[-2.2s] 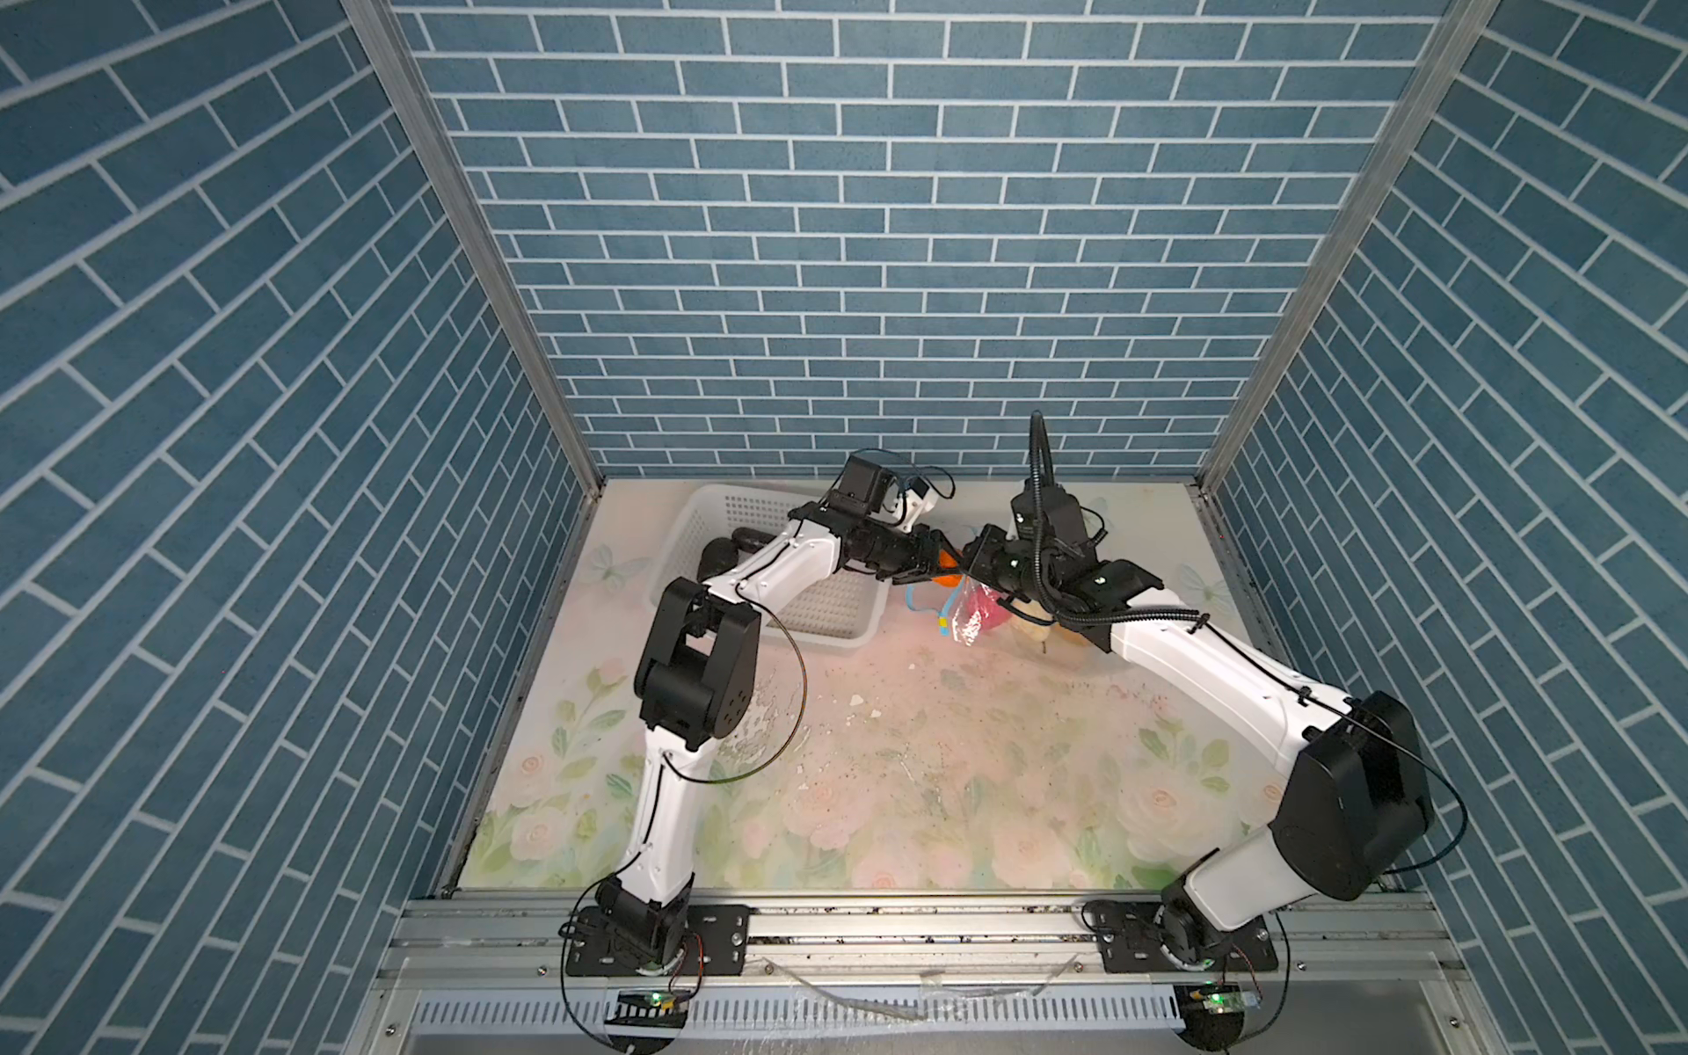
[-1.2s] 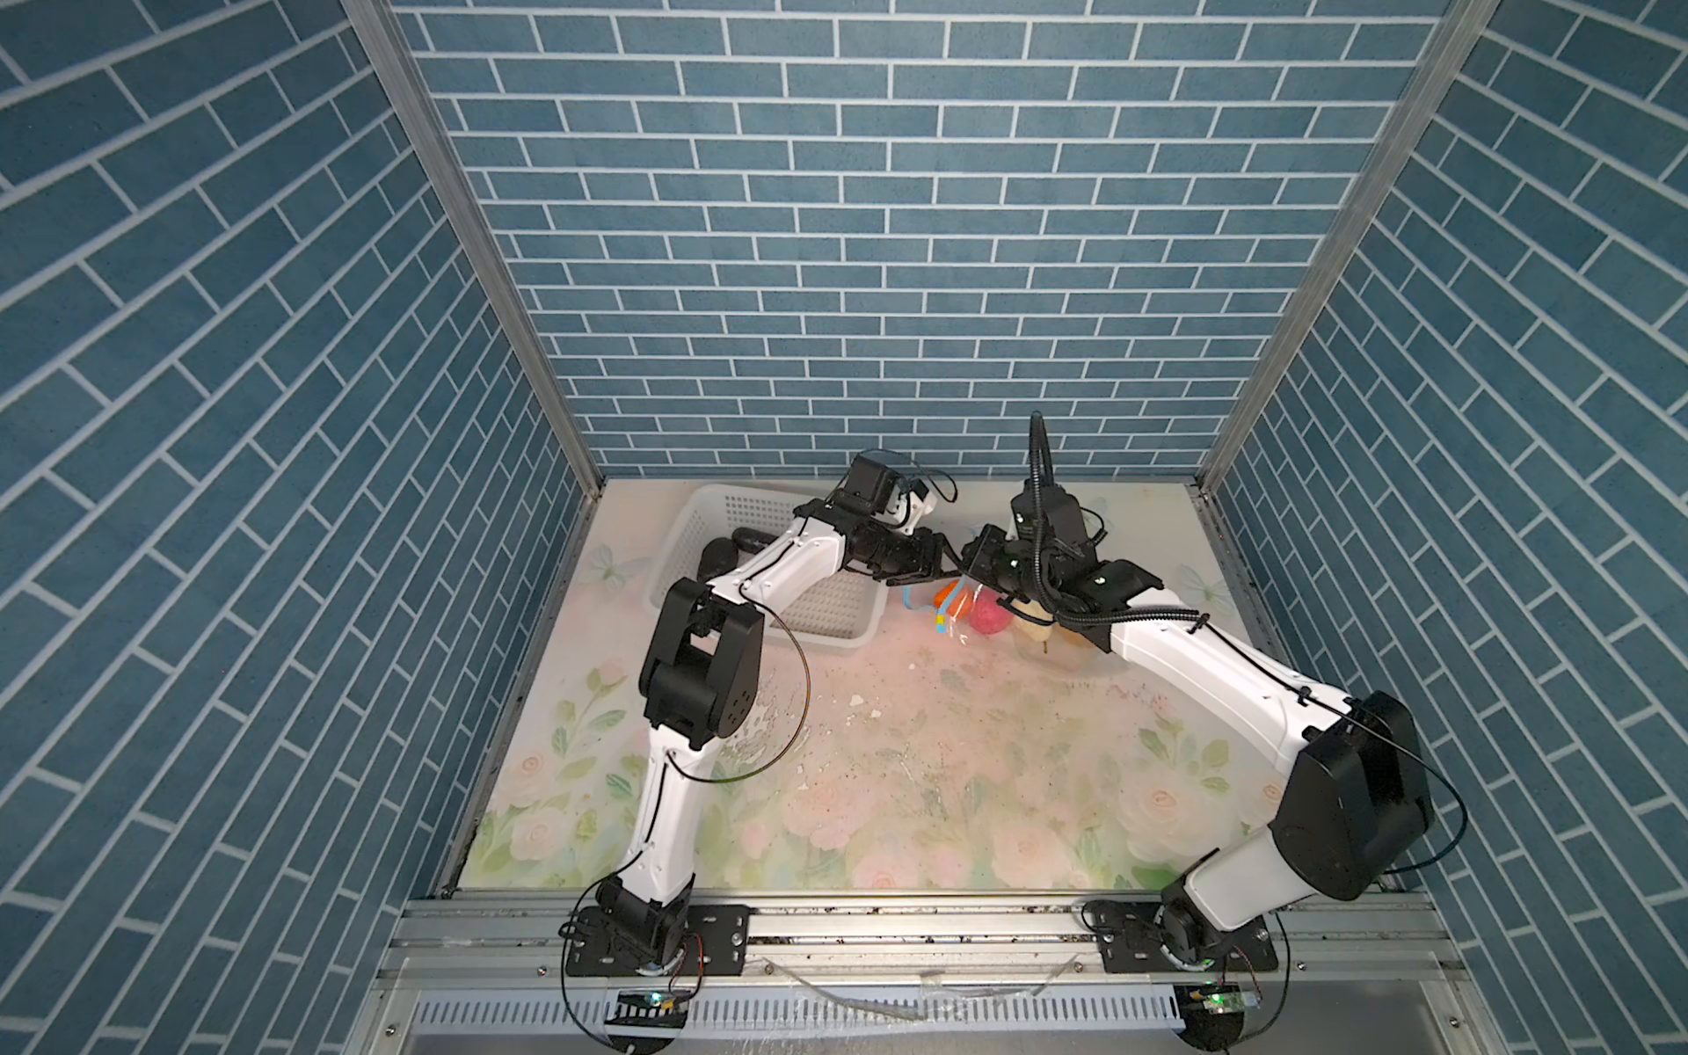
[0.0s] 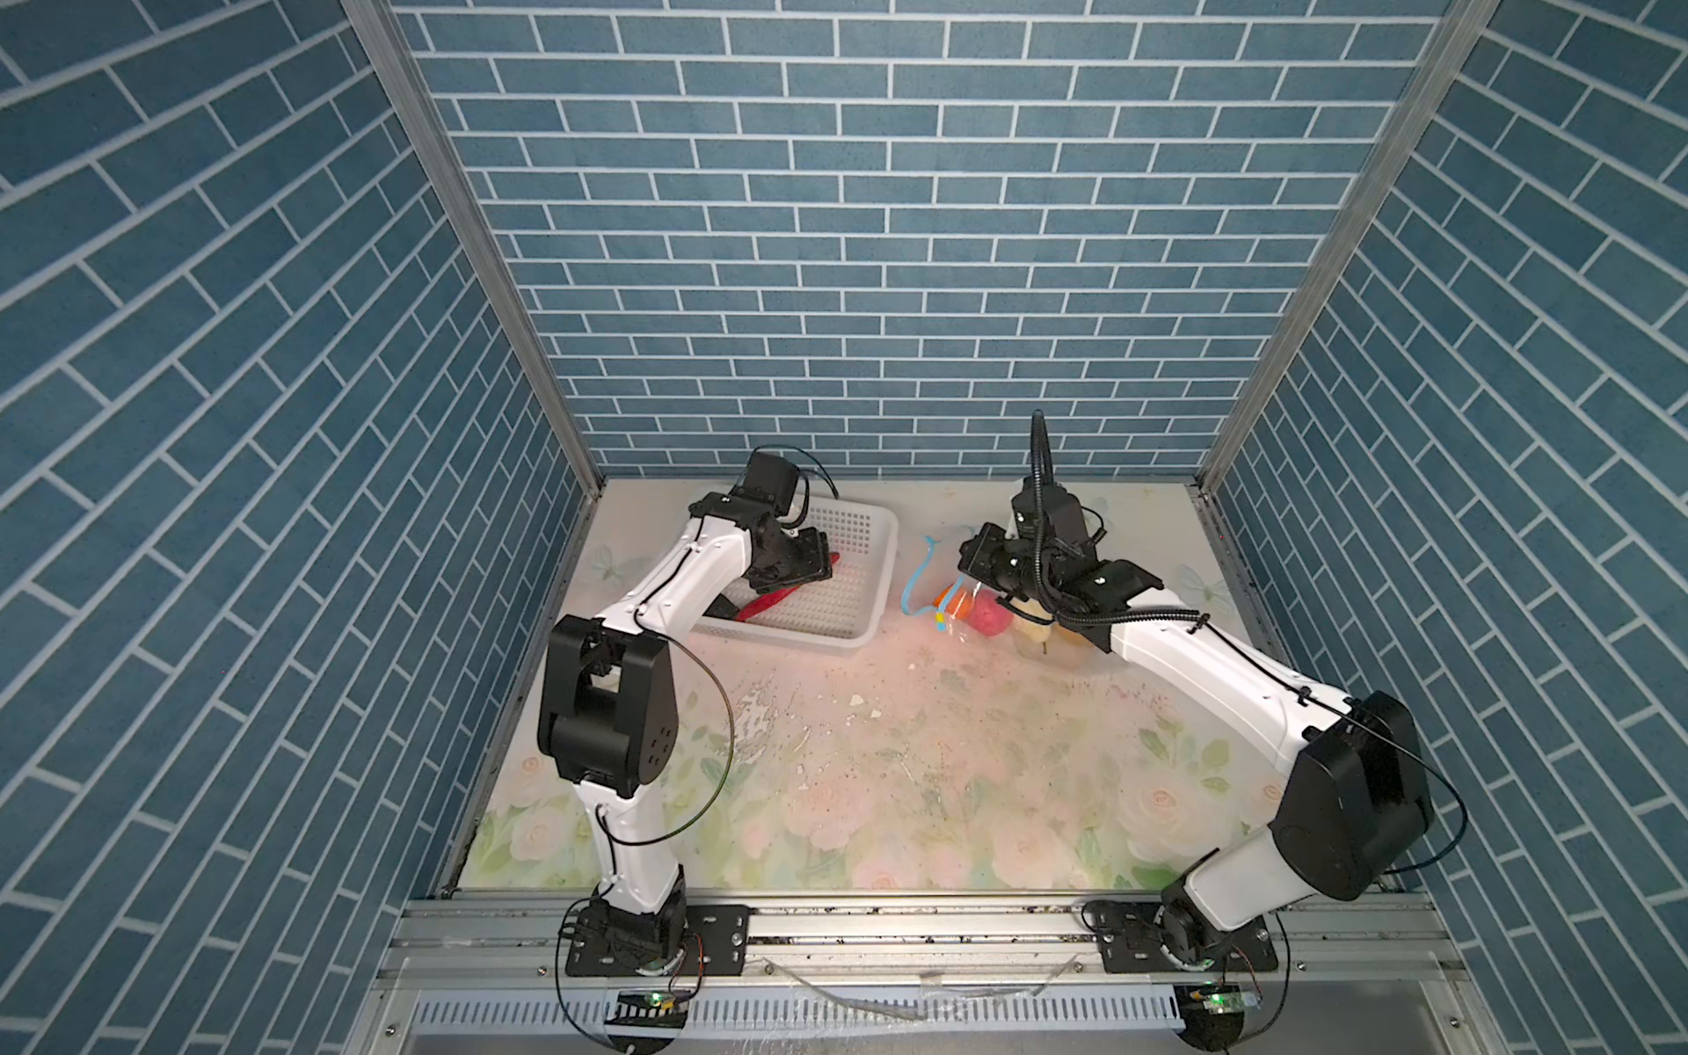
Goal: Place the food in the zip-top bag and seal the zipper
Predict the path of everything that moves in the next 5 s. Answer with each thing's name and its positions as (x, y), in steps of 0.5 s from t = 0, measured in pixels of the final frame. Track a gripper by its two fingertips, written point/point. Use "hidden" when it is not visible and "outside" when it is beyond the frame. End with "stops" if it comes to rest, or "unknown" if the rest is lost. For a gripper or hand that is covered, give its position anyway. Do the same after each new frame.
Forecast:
robot's left gripper: (791, 580)/(830, 570) (750, 603)/(789, 585) (742, 611)/(782, 588) (744, 608)/(783, 584) (778, 581)/(812, 570) (820, 556)/(849, 565) (831, 571)/(855, 582) (826, 570)/(848, 581) (825, 566)/(845, 575) (818, 567)/(839, 576) (795, 572)/(830, 587)

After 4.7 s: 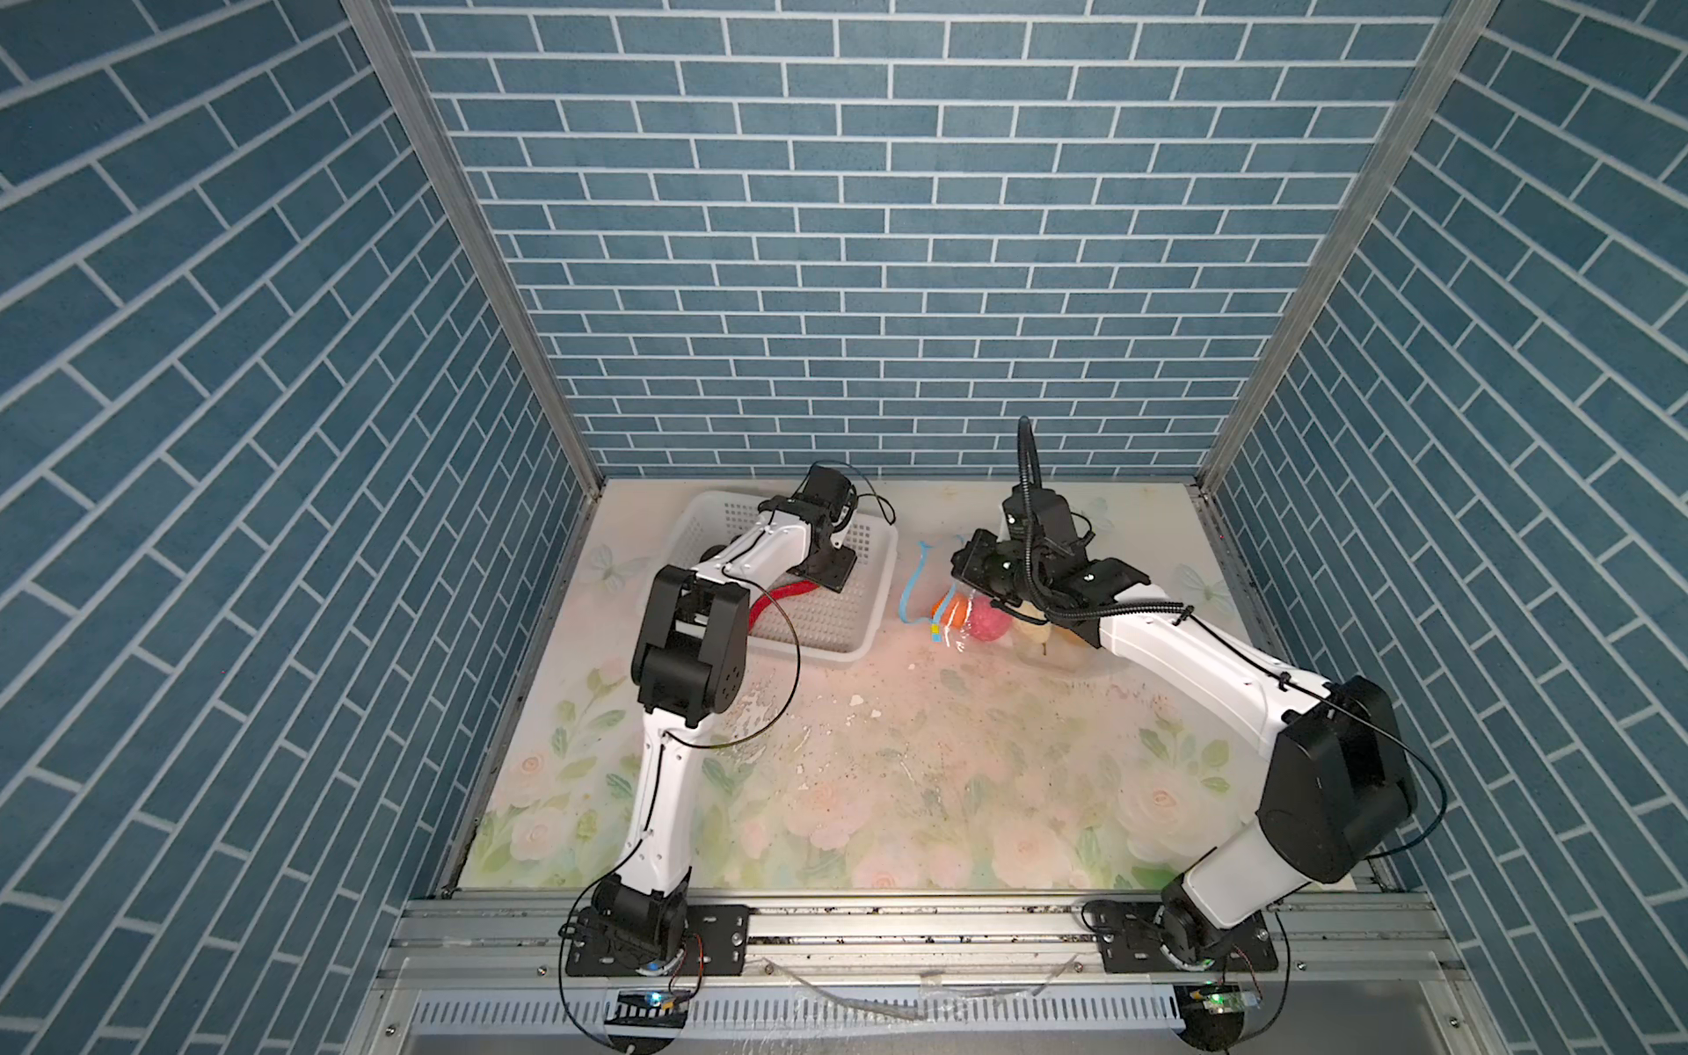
robot's left gripper: (810, 566)/(839, 579) (787, 578)/(822, 592) (796, 585)/(817, 594) (802, 587)/(817, 594) (797, 577)/(809, 582) (787, 522)/(801, 526) (796, 559)/(825, 571) (815, 585)/(841, 600) (827, 588)/(850, 603) (831, 590)/(840, 596) (820, 575)/(824, 577)

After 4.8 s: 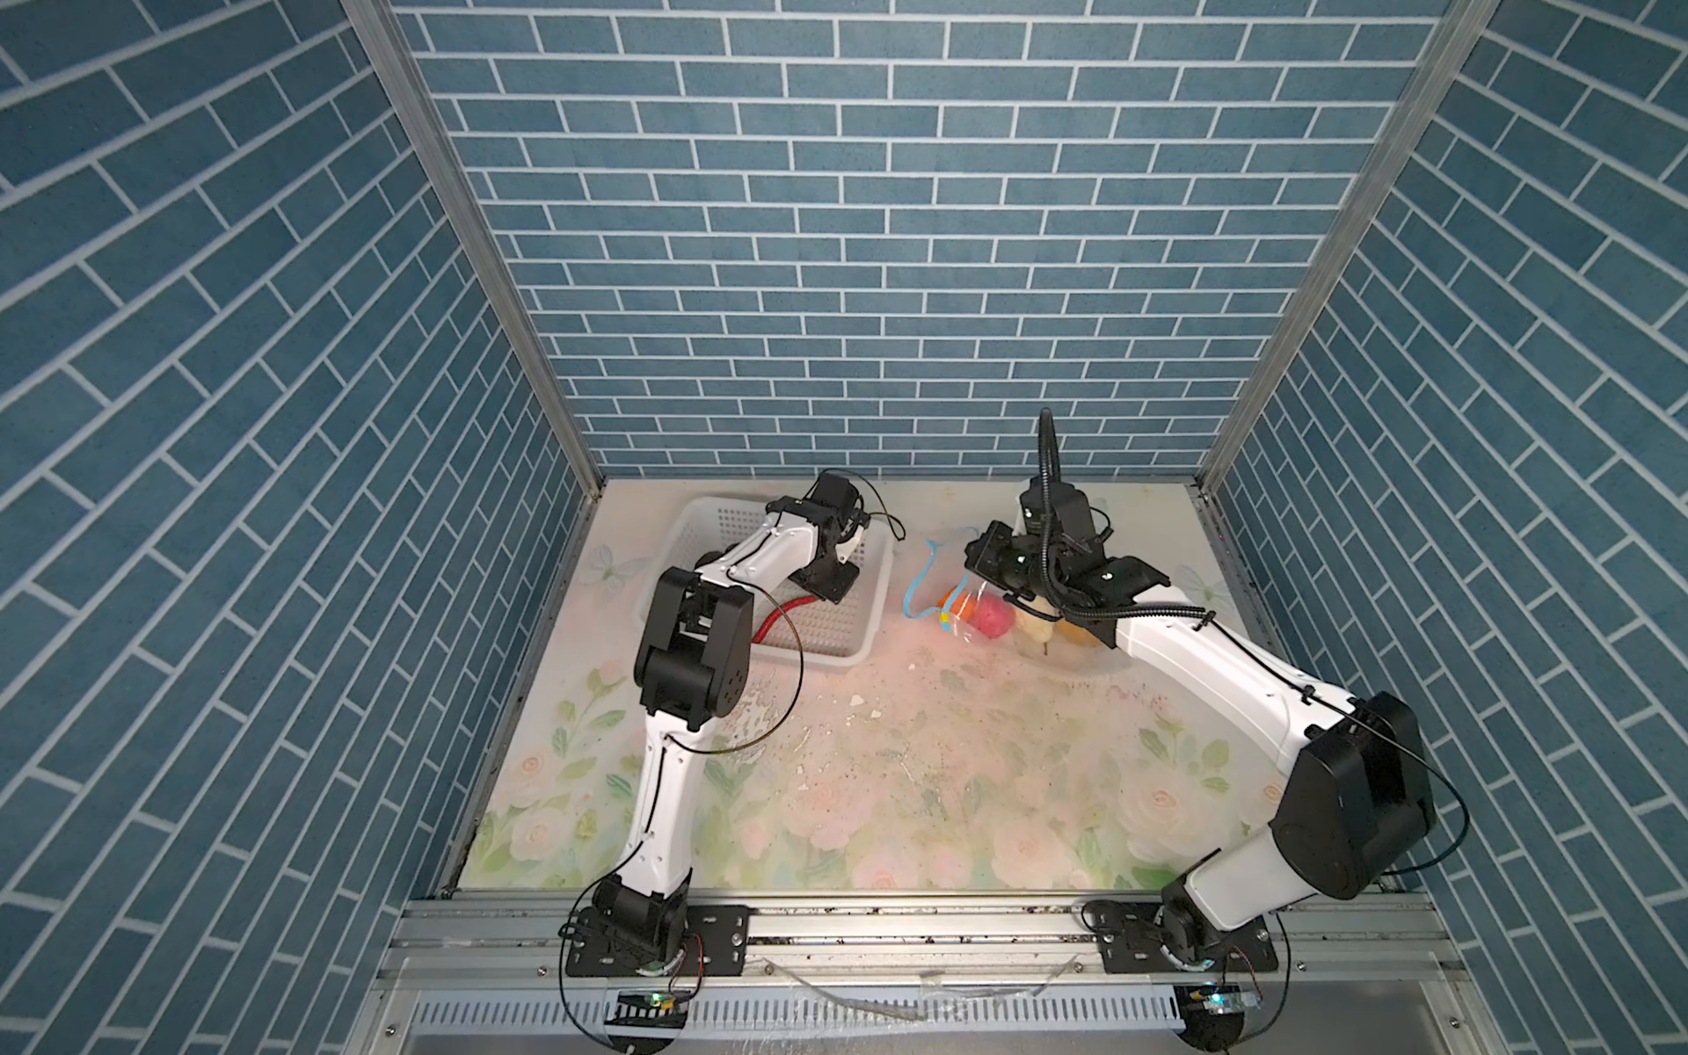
orange toy fruit: (957, 607) (960, 607) (962, 605) (969, 598) (977, 590) (984, 586) (986, 586) (986, 586) (990, 588) stops
clear zip-top bag with blue zipper: (1002, 604) (1004, 604) (1007, 602) (1014, 598) (1021, 593) (1027, 590) stops
long red chili pepper: (805, 601) (780, 577) (775, 520) (817, 494) (872, 469) (921, 486) (963, 508) (978, 518) (997, 562) (1023, 628) (1031, 630)
robot's left gripper: (825, 588)/(829, 591) (809, 553)/(813, 555) (783, 461)/(788, 463) (811, 457)/(815, 456) (861, 427)/(865, 426) (911, 452)/(914, 452) (964, 488)/(967, 488) (981, 492)/(984, 493) (978, 500)/(984, 501) (970, 508)/(988, 512) (940, 503)/(967, 507)
robot's right gripper: (968, 547)/(971, 548) (970, 545)/(972, 546) (974, 542)/(976, 544) (989, 527)/(991, 528) (1009, 516)/(1011, 518) (1023, 506)/(1026, 507) stops

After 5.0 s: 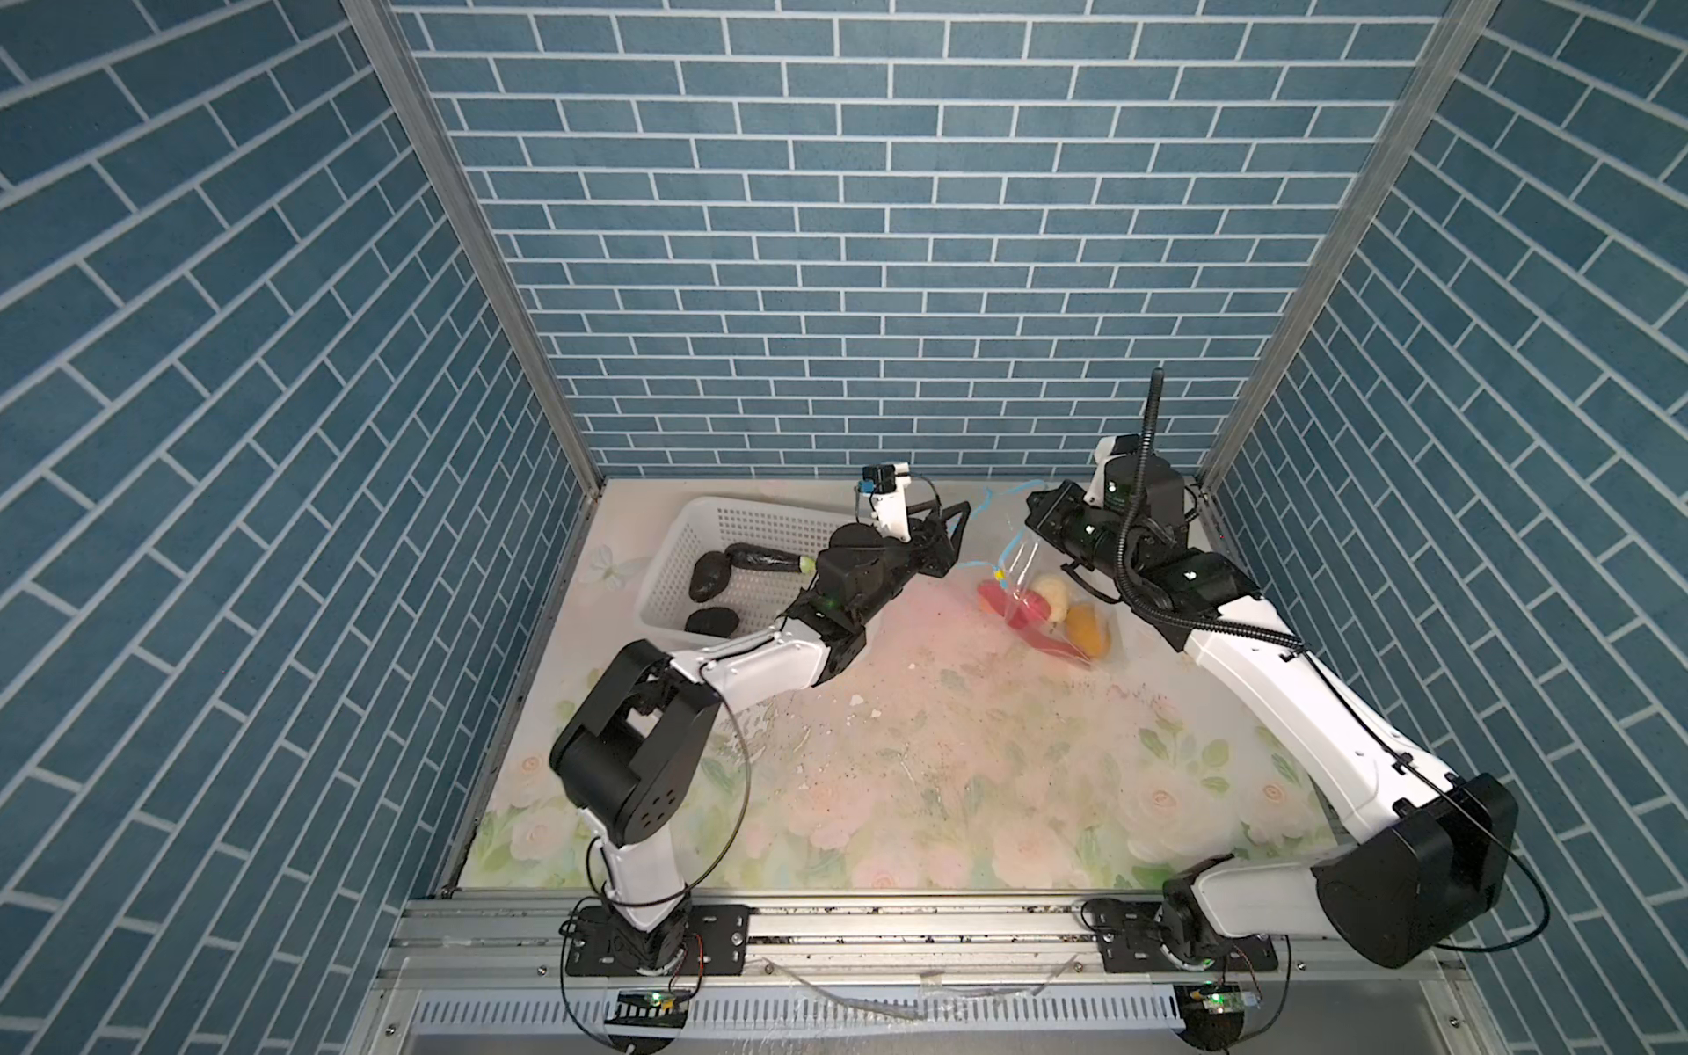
orange toy fruit: (1000, 593) (1000, 593) (1000, 593) (1002, 599) (1005, 609) (1002, 619) (992, 625) (1011, 647) (1023, 662) stops
clear zip-top bag with blue zipper: (1031, 583) (1031, 583) (1031, 583) (1032, 582) (1031, 580) (1013, 583) (991, 597) stops
long red chili pepper: (1031, 630) (1031, 630) (1031, 630) (1032, 634) (1030, 639) (1010, 643) (984, 651) stops
robot's left gripper: (940, 503)/(967, 507) (923, 521)/(950, 523) (946, 540)/(959, 539) (959, 543)/(959, 543) (981, 534)/(981, 534) (999, 544)/(1000, 544) (998, 544)/(999, 544) (982, 570)/(983, 570) stops
robot's right gripper: (1032, 497)/(1033, 498) (1035, 497)/(1036, 498) (1034, 497)/(1036, 499) (1034, 502)/(1036, 504) (1038, 518)/(1040, 519) (1035, 515)/(1038, 515) (1024, 514)/(1027, 515) (999, 522)/(1004, 522) (1008, 553)/(1043, 533) (1031, 629)/(1063, 597) (1040, 607)/(1051, 596)

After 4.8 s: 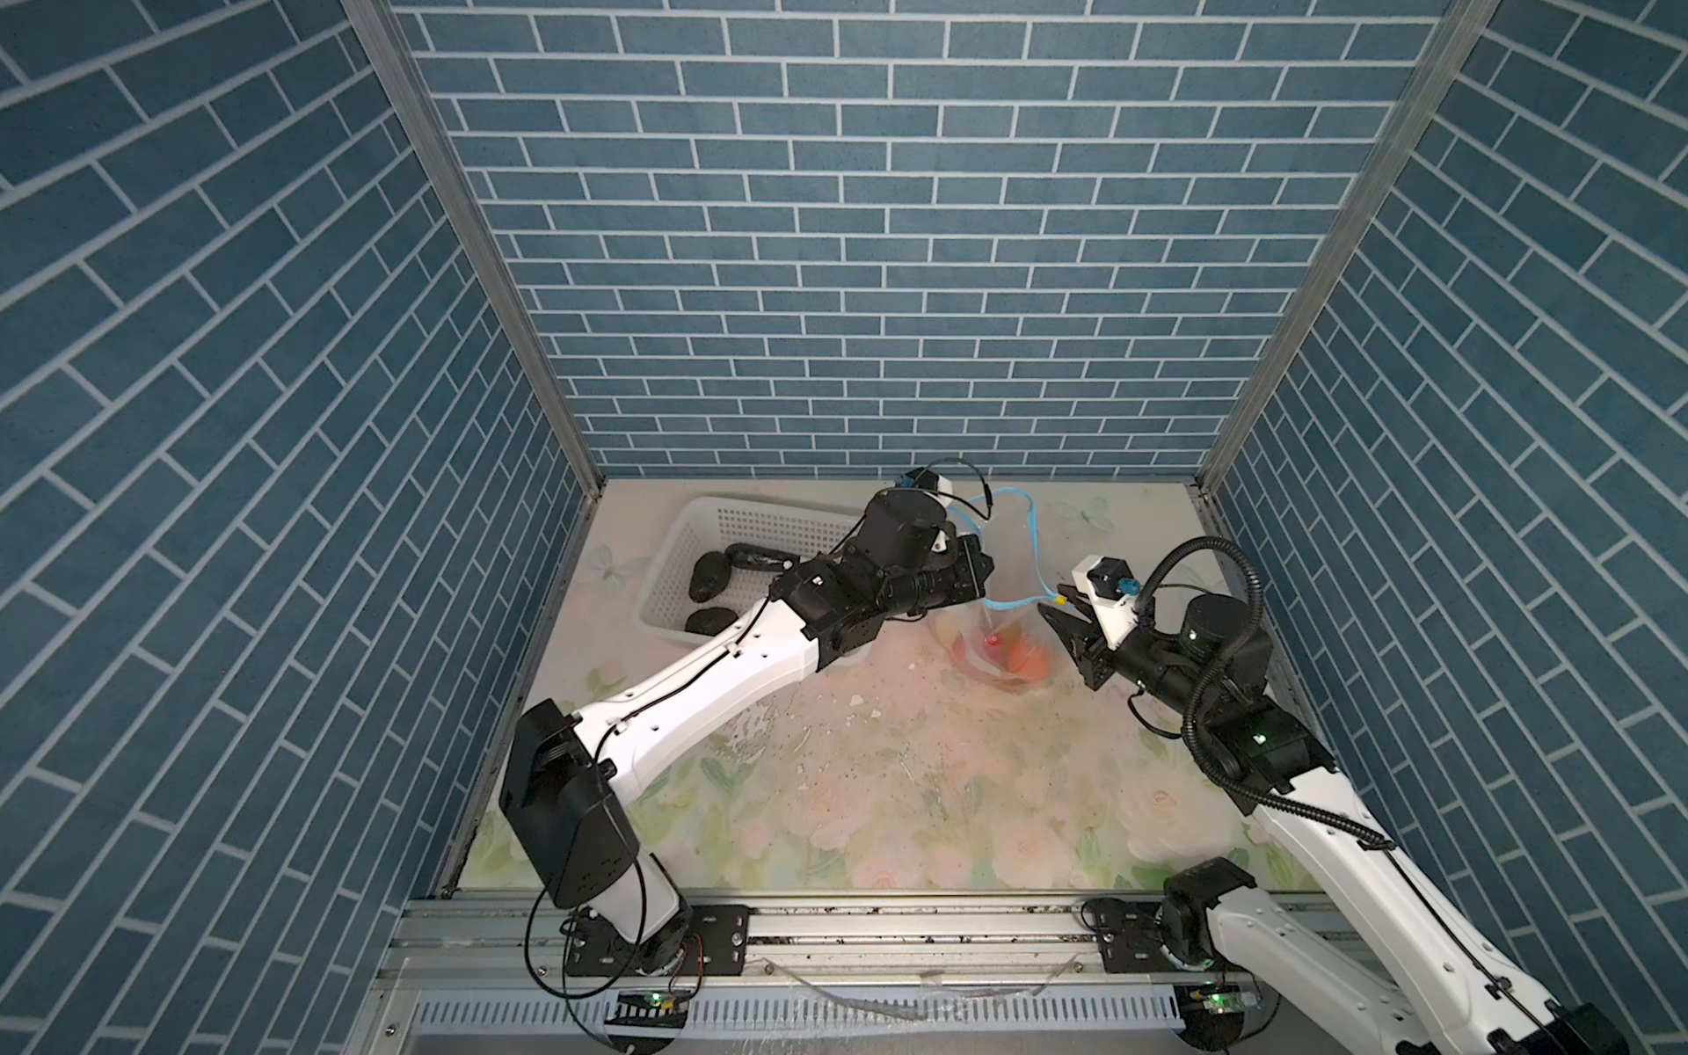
dark oval toy food: (712, 622) (712, 622) (712, 622) (712, 622) (712, 622) (712, 622) (717, 623) (738, 625) stops
robot's left gripper: (990, 563)/(991, 563) (986, 561)/(987, 561) (936, 558)/(965, 551) (836, 510)/(874, 500) (768, 549)/(810, 538) (702, 573)/(749, 564) (697, 613)/(745, 602) (713, 626)/(756, 613) (715, 638)/(759, 626) (722, 633)/(757, 623) (740, 623)/(768, 613)
robot's right gripper: (1040, 607)/(1059, 589) (1039, 608)/(1043, 603) (1017, 618)/(1021, 612) stops

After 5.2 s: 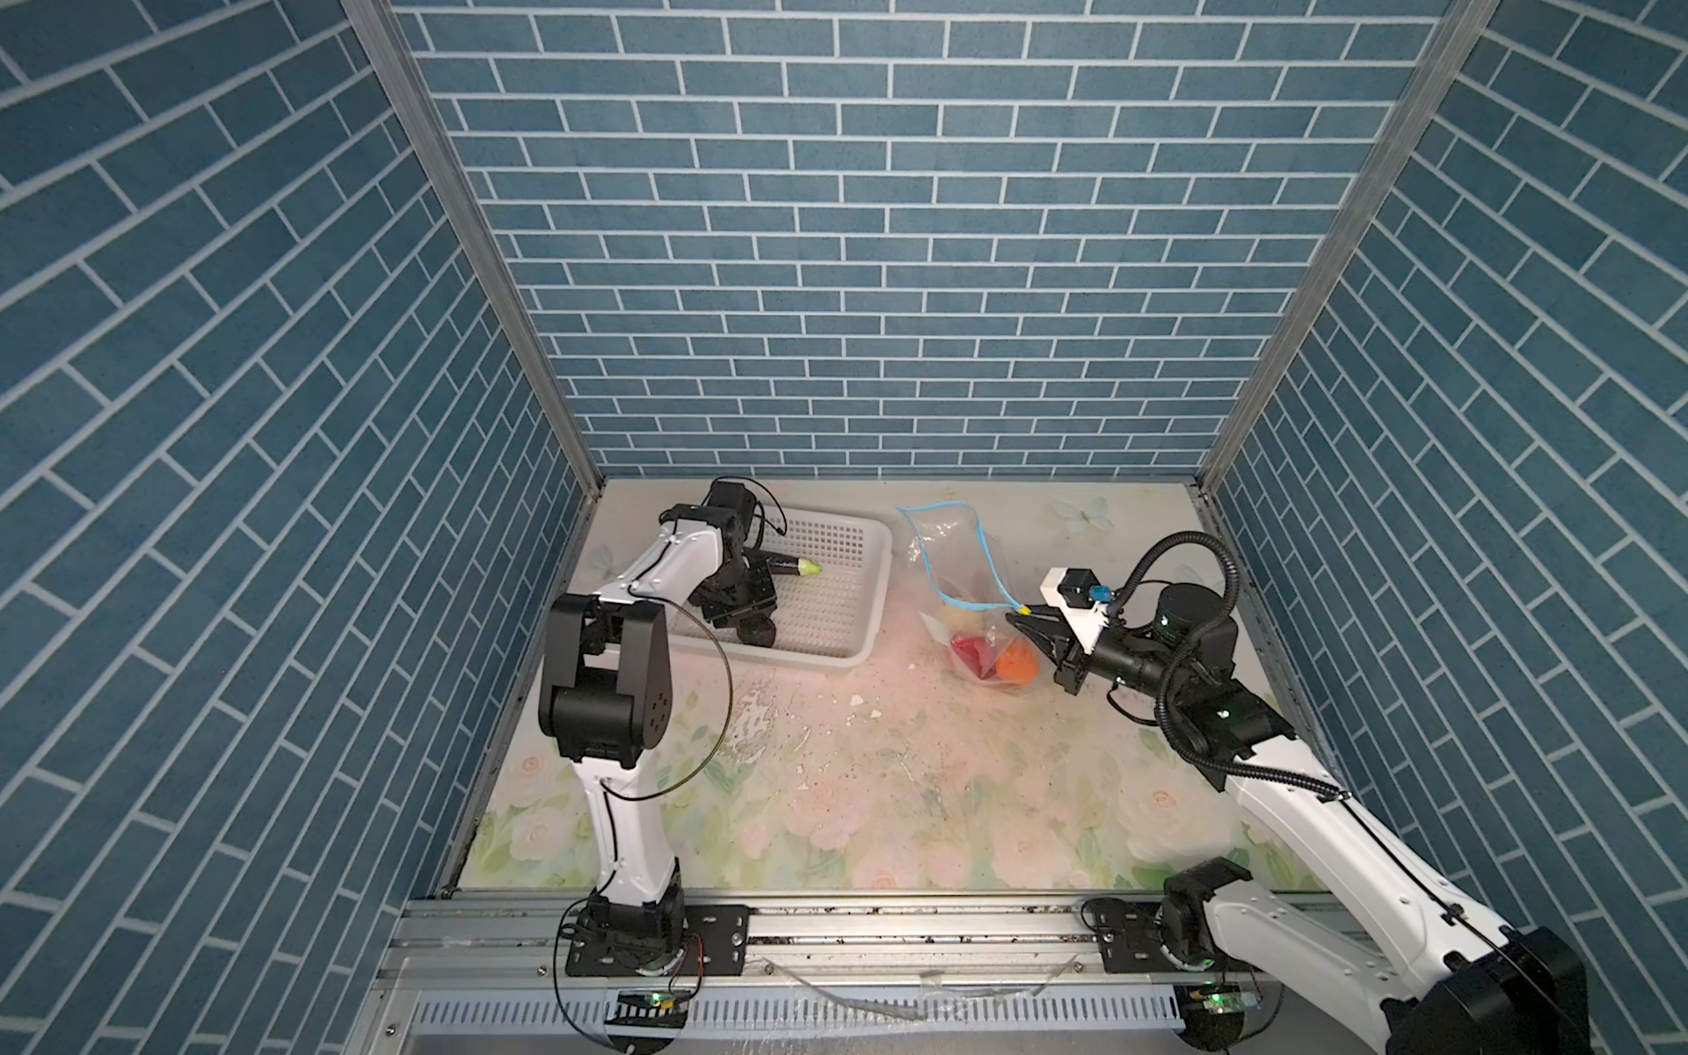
dark oval toy food: (754, 630) (755, 630) (757, 630) (757, 630) (762, 622) (783, 596) (826, 538) (889, 522) (928, 538) (923, 547) (918, 557)
robot's left gripper: (741, 623)/(769, 613) (740, 641)/(782, 630) (741, 647)/(779, 637) (742, 647)/(775, 639) (753, 633)/(786, 624) (778, 607)/(811, 596) (815, 547)/(848, 537) (873, 527)/(910, 524) (911, 541)/(949, 543) (915, 556)/(953, 558) (902, 560)/(941, 563)

